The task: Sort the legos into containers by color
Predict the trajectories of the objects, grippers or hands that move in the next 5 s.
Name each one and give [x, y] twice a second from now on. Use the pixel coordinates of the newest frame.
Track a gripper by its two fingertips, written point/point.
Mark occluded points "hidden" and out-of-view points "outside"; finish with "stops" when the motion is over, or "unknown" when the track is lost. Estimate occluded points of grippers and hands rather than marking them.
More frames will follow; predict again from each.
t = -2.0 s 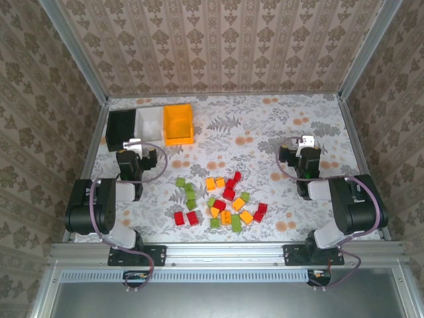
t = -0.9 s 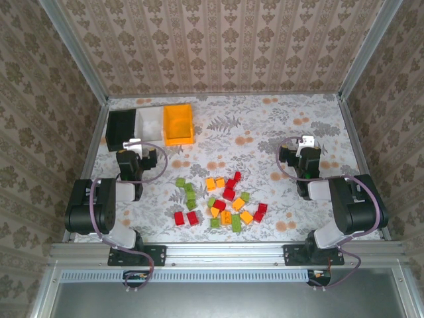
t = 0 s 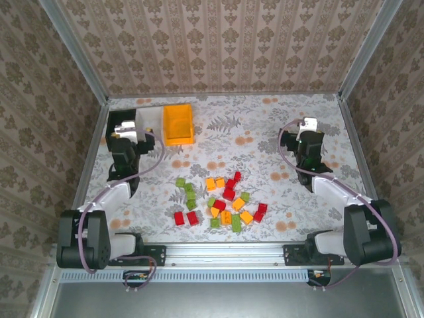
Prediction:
black bin: [121, 130] [121, 130] [121, 130] [123, 130] [140, 134] [164, 139] [172, 142] [180, 144] [182, 147] [184, 151] [185, 152]
white bin: [150, 127] [150, 127] [150, 127] [152, 127] [169, 133] [193, 140] [201, 142] [209, 144] [212, 146] [215, 149] [215, 151]
orange bin: [178, 124] [178, 124] [178, 124] [181, 125] [198, 131] [223, 140] [231, 143] [238, 146] [242, 146] [245, 148] [246, 149]
robot's left gripper: [121, 132]/[146, 130] [115, 140]/[132, 125] [148, 124]/[167, 121] [158, 127]/[168, 126] [181, 135]/[186, 135] [215, 147]/[221, 147] [220, 149]/[232, 149] [200, 137]/[224, 136] [184, 157]/[207, 157] [179, 158]/[203, 158] [176, 158]/[200, 157]
robot's right gripper: [286, 129]/[310, 131] [286, 124]/[307, 135] [275, 134]/[295, 143] [274, 134]/[295, 142] [276, 134]/[297, 143] [279, 134]/[300, 144] [279, 137]/[300, 147] [253, 151]/[272, 155] [253, 153]/[259, 154] [259, 156]/[262, 156] [255, 160]/[272, 162]

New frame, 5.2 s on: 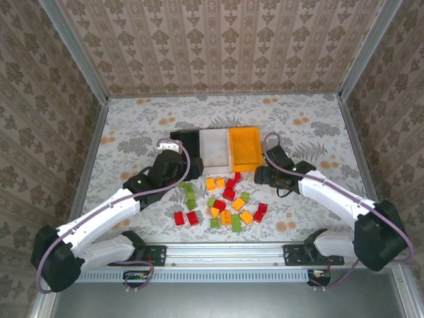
red lego brick: [262, 208] [263, 209] [264, 209] hidden hidden hidden [250, 148] [250, 148] [250, 148] hidden hidden
green lego brick: [245, 197] [245, 197] [245, 197] [245, 197] [245, 197] [245, 197] [245, 197] [246, 198] [251, 197] hidden [215, 158]
robot's left gripper: [174, 162]/[198, 161] [172, 168]/[195, 166] [170, 170]/[193, 167] [169, 170]/[192, 167] [165, 172]/[188, 168] [164, 176]/[186, 171] [165, 178]/[187, 173] stops
robot's right gripper: [260, 176]/[278, 179] [258, 204]/[275, 207] [260, 206]/[269, 208] [254, 170]/[261, 171] [242, 146]/[254, 148] [239, 159]/[257, 160] [243, 186]/[259, 188] [241, 192]/[255, 194] [249, 195]/[257, 196] [242, 168]/[249, 169] [211, 151]/[217, 150]

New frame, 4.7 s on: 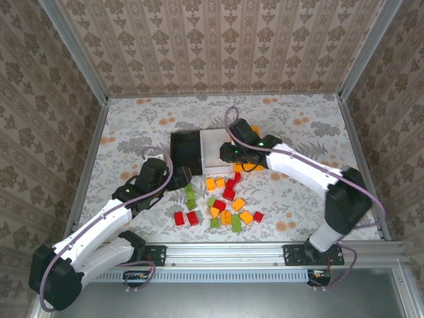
green lego brick: hidden [215, 158] hidden hidden [221, 149] stops
orange lego brick: [210, 184] [210, 184] [210, 184] hidden hidden hidden [187, 164] [190, 162] stops
robot's left gripper: [165, 178]/[186, 172] [165, 181]/[187, 176] [182, 186]/[201, 186] [199, 180]/[215, 183] [201, 180]/[213, 182] [200, 182]/[208, 183] [179, 155]/[186, 154] [174, 148]/[196, 145] [179, 163]/[201, 162] [174, 168]/[196, 165] [172, 169]/[194, 166]
robot's right gripper: [224, 154]/[230, 154] [208, 152]/[221, 150] [216, 152]/[232, 151] [239, 152]/[256, 154] [243, 149]/[259, 151] [244, 148]/[261, 151] [246, 152]/[263, 155] [247, 164]/[264, 166] [258, 207]/[271, 205] [256, 219]/[273, 215] [253, 213]/[267, 210]

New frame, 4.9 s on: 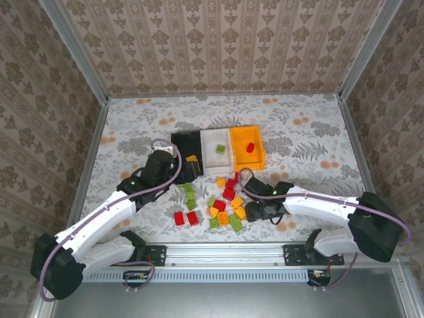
robot's left gripper: [173, 169]/[194, 166] [171, 170]/[193, 167] [171, 172]/[193, 169] [172, 173]/[193, 169] [170, 176]/[192, 172] [170, 180]/[189, 177] [168, 177]/[182, 174] [167, 164]/[177, 161] [164, 155]/[183, 151] [181, 192]/[198, 194] [184, 202]/[196, 203]
robot's right gripper: [252, 215]/[268, 211] [256, 210]/[271, 208] [259, 203]/[269, 203] [255, 185]/[263, 185] [248, 144]/[255, 146] [241, 141]/[256, 144] [243, 150]/[259, 153] [245, 148]/[260, 151] [246, 148]/[262, 151] [247, 153]/[263, 156] [250, 150]/[267, 154]

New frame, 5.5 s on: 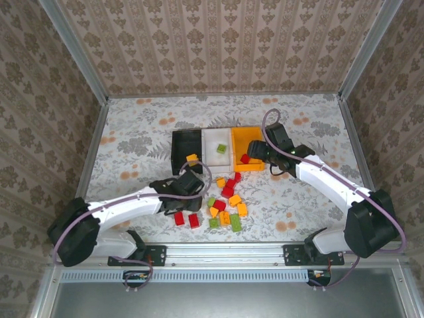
green lego brick: hidden [190, 195] [190, 195] [190, 195] [190, 195] hidden hidden hidden hidden hidden [212, 150]
robot's left gripper: [189, 200]/[197, 202] [204, 178]/[211, 179] [211, 159]/[217, 160] [212, 138]/[229, 140] [197, 159]/[219, 162] [181, 195]/[198, 197] [185, 194]/[196, 195] [185, 195]/[193, 196] [195, 186]/[202, 187] [214, 146]/[221, 146] [210, 140]/[232, 143]
robot's right gripper: [253, 149]/[269, 153] [255, 151]/[272, 155] [257, 150]/[274, 154] [259, 149]/[276, 154] [260, 166]/[276, 170] [260, 168]/[276, 171] [260, 167]/[277, 171] [260, 167]/[277, 170] [260, 166]/[277, 170] [261, 166]/[278, 170] [254, 173]/[271, 174]

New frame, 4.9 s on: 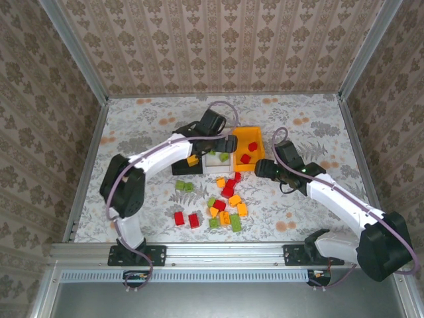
orange lego brick: [242, 209] hidden hidden hidden hidden [187, 151] hidden [187, 147] [187, 147] hidden hidden
red lego brick: [179, 218] [179, 218] [179, 218] [179, 218] [179, 218] [179, 218] hidden hidden hidden hidden [248, 142]
robot's left gripper: [210, 141]/[232, 144] [187, 158]/[210, 160] [171, 174]/[194, 173] [164, 178]/[187, 175] [156, 189]/[178, 184] [158, 195]/[180, 191] [171, 213]/[188, 213] [174, 217]/[183, 216] [194, 187]/[201, 187] [239, 136]/[245, 138] [243, 133]/[258, 137]
robot's right gripper: [259, 168]/[275, 171] [235, 207]/[252, 201] [244, 209]/[253, 206] [244, 190]/[251, 188] [190, 150]/[197, 148] [179, 144]/[193, 140] [197, 153]/[214, 149] [211, 154]/[228, 152] [237, 157]/[254, 158] [260, 170]/[278, 173] [263, 171]/[280, 174]

